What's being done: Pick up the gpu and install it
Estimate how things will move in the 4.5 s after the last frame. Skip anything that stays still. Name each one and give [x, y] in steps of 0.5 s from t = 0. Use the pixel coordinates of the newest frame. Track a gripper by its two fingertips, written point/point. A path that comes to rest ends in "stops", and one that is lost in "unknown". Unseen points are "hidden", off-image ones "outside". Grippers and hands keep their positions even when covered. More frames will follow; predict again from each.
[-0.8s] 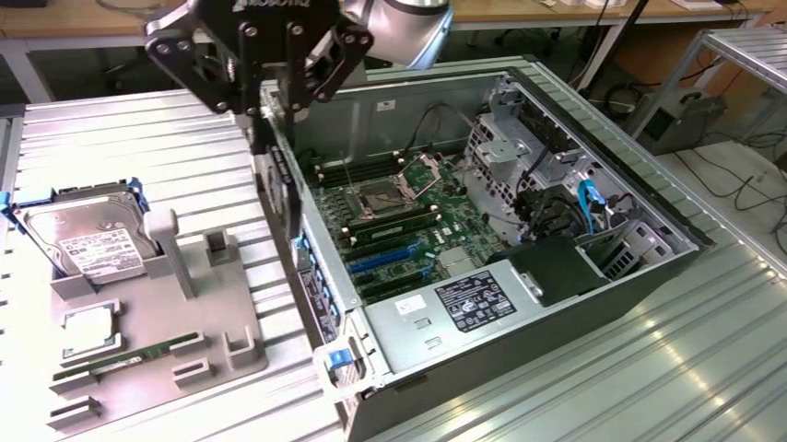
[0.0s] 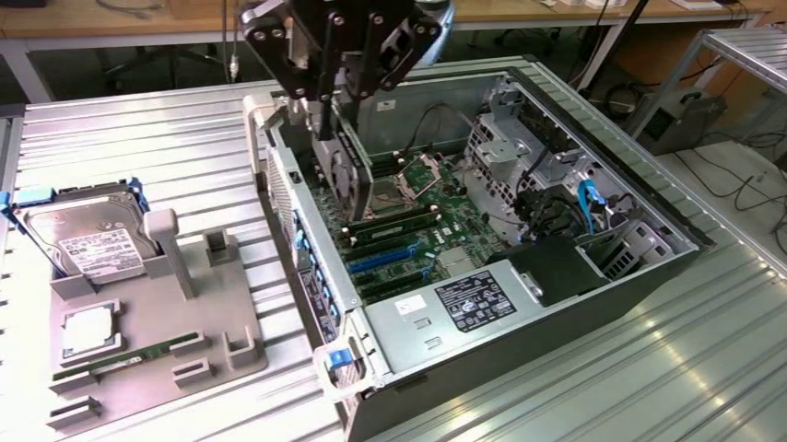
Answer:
graphics card with fan: [336, 155] [367, 155] [398, 155] [420, 156] [438, 158] stops
gripper: [340, 130]/[320, 133] [380, 131]/[362, 134] [408, 136]/[392, 139] [432, 140]/[417, 143] [449, 145]/[435, 147] stops

